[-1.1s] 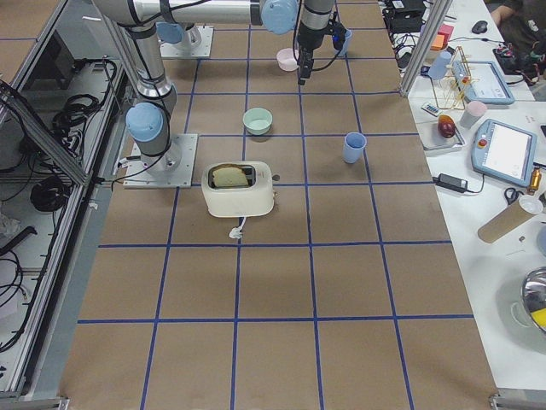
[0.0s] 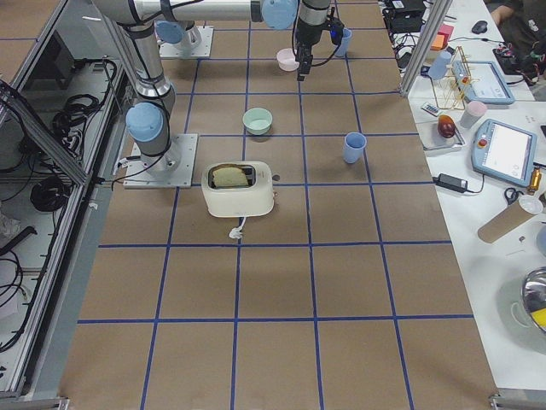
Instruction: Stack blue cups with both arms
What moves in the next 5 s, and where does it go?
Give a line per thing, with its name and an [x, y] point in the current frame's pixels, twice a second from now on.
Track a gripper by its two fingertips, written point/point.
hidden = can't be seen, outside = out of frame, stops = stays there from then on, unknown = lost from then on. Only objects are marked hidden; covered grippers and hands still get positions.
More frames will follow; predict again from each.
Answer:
blue cup: [342, 43] [342, 43] [342, 43] [342, 43] hidden hidden hidden [337, 60] [333, 70] [328, 80] [328, 81]
right gripper: [301, 80]/[301, 73] [301, 80]/[301, 73] [301, 80]/[301, 73] [306, 83]/[306, 76] [322, 98]/[322, 91] [348, 121]/[347, 113] [360, 141]/[359, 133] [363, 154]/[361, 145] [363, 159]/[361, 150] [363, 163]/[361, 154] [359, 161]/[358, 153]
left gripper: outside outside outside [340, 32]/[340, 27] [342, 35]/[342, 30] [345, 40]/[345, 35] [344, 48]/[344, 44] [340, 58]/[340, 53] [336, 67]/[336, 62] [332, 76]/[332, 71] [323, 51]/[323, 46]

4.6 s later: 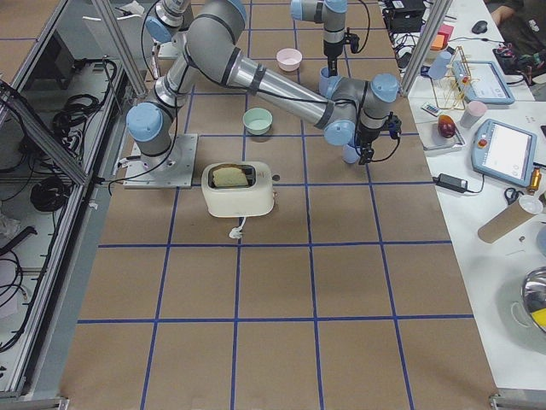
blue cup: [352, 149] [351, 150] [350, 135] [347, 89] [337, 75] [328, 61] [327, 63] [328, 69] stops
right gripper: [363, 164]/[361, 155] [359, 161]/[357, 153] [355, 142]/[354, 137] [350, 94]/[349, 89] [338, 79]/[338, 74] [327, 65]/[327, 60] [327, 66]/[327, 61] [329, 69]/[329, 64] [331, 72]/[331, 67] [332, 77]/[332, 70] [325, 81]/[325, 74]
left gripper: [332, 77]/[332, 72] [322, 47]/[322, 42] [315, 26]/[315, 20] outside outside outside outside outside outside outside outside

